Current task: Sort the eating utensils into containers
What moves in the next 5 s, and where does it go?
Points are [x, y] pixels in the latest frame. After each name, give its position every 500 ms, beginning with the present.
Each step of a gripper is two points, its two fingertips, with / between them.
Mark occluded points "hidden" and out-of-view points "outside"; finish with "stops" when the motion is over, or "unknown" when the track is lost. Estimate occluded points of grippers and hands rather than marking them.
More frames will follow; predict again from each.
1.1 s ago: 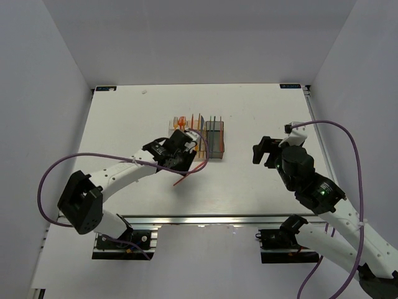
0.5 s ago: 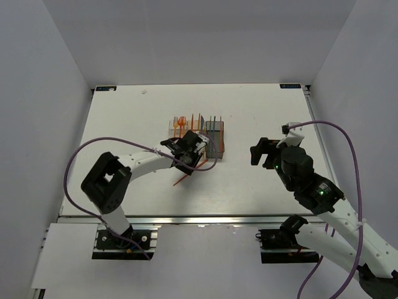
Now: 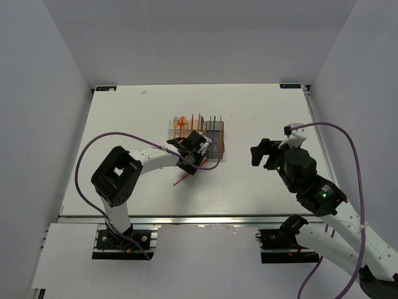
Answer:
orange-red chopstick: [190, 173] [193, 174] [196, 187] [202, 179] [215, 123] [216, 129] [216, 134] stops
robot's left gripper: [187, 169]/[193, 172] [195, 173]/[195, 173] [200, 185]/[200, 185] [203, 178]/[203, 178] [214, 131]/[214, 131] [220, 114]/[220, 114] [219, 122]/[219, 122] [219, 122]/[220, 122] [156, 109]/[178, 103] [88, 160]/[107, 145] [91, 161]/[112, 148]
robot's right gripper: [252, 147]/[274, 147] [253, 148]/[275, 147] [254, 147]/[275, 147] [256, 147]/[277, 147] [261, 144]/[283, 147] [262, 143]/[284, 146] [261, 143]/[283, 146] [259, 144]/[282, 146] [257, 146]/[280, 147] [286, 156]/[309, 162] [287, 160]/[310, 165]

